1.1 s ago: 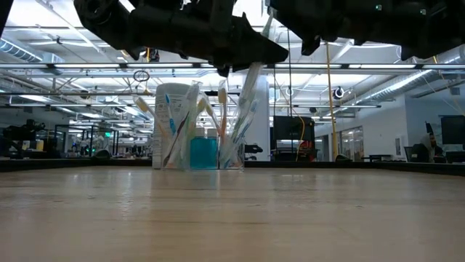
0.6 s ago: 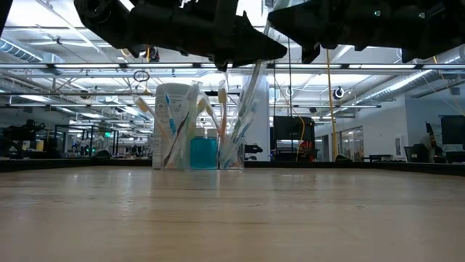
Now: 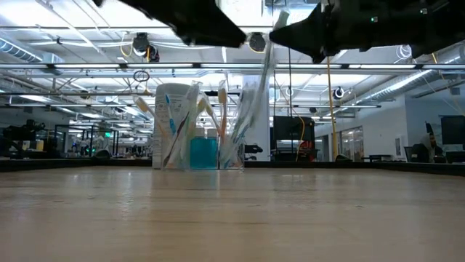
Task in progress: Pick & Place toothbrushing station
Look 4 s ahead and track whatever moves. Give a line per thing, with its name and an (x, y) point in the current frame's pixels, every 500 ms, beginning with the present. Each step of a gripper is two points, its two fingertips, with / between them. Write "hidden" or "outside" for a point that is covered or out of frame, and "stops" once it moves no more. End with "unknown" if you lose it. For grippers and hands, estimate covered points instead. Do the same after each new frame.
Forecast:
plastic-wrapped green toothbrush: (265, 65) (246, 77) (238, 122) (236, 127) stops
robot's left gripper: (244, 46)/(249, 41) (201, 4)/outside (200, 13)/(204, 9) (199, 14)/(204, 9) (168, 31)/(172, 29) (118, 19)/(115, 12) (104, 24)/(95, 18) (112, 48)/(105, 43) (113, 60)/(105, 53)
robot's right gripper: (270, 37)/(270, 37) (247, 48)/(247, 48) (242, 106)/(242, 106) (239, 101)/(244, 102) (280, 55)/(282, 57) (340, 28)/(338, 32) (371, 40)/(364, 44) (377, 44)/(369, 48) (374, 66)/(366, 70)

